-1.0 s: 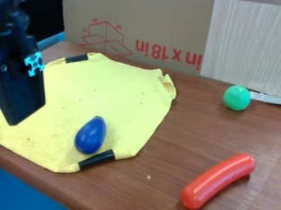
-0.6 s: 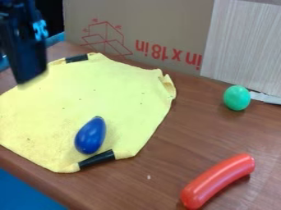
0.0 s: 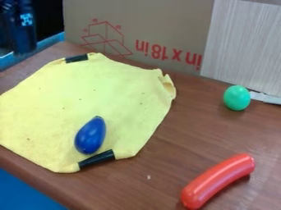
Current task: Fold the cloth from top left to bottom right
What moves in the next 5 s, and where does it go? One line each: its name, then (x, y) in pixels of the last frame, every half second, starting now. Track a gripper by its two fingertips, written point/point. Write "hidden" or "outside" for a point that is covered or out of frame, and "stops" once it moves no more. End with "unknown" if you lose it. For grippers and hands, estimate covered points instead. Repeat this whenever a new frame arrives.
yellow cloth with black tape: (84, 108) (84, 108) (84, 108) (84, 108) (84, 108) (84, 108) (84, 108) (84, 106) (83, 105) (84, 110) (86, 117)
black robot gripper: (25, 53)/(18, 46) (24, 36)/(17, 33) (39, 28)/(32, 26) (55, 37)/(49, 34) (68, 46)/(63, 41) (70, 53)/(66, 46) (76, 61)/(73, 53) (82, 64)/(80, 58) (84, 65)/(82, 61) (88, 80)/(88, 75) (92, 101)/(93, 96)

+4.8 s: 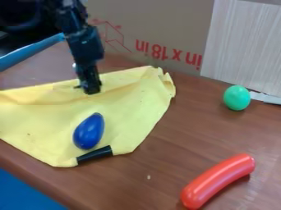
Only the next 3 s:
yellow cloth with black tape: (85, 115) (86, 120) (86, 122) (88, 125) (89, 126) (88, 127) (87, 128)
black robot gripper: (92, 93)/(93, 88) (93, 112)/(94, 107) (92, 114)/(94, 110) (92, 125)/(95, 119) (91, 134)/(95, 128) (89, 141)/(94, 135) (83, 135)/(94, 109)

